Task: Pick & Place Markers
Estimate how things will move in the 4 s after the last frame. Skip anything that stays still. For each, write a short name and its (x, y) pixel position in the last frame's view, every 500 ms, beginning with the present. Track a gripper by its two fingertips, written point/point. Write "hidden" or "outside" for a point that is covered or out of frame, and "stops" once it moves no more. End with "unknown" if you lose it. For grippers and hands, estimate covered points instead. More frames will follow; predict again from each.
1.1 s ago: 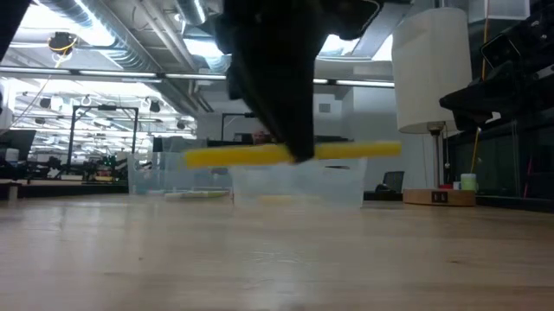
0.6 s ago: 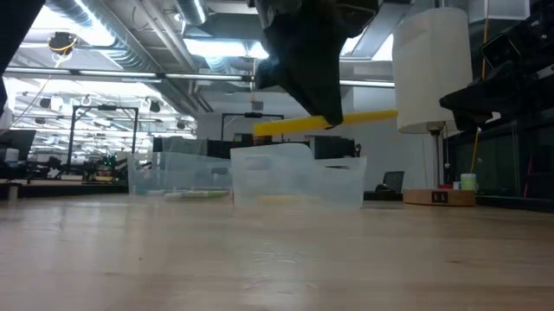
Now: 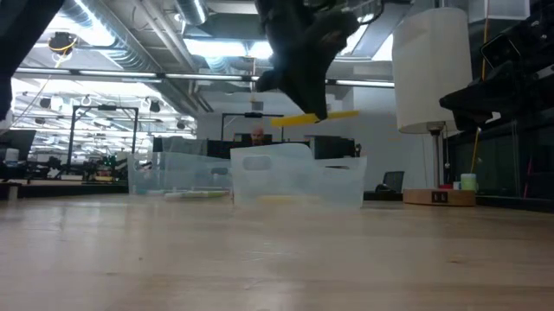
yellow marker: (314, 117) (303, 129) (293, 147) (286, 176) (285, 199) stops
robot's left gripper: (316, 120)/(318, 119) (302, 132)/(304, 131) (294, 151)/(296, 150) (290, 159)/(292, 158) (288, 159)/(296, 157) (291, 154)/(299, 151) (296, 114)/(300, 110) (299, 89)/(299, 89) (269, 89)/(269, 89)

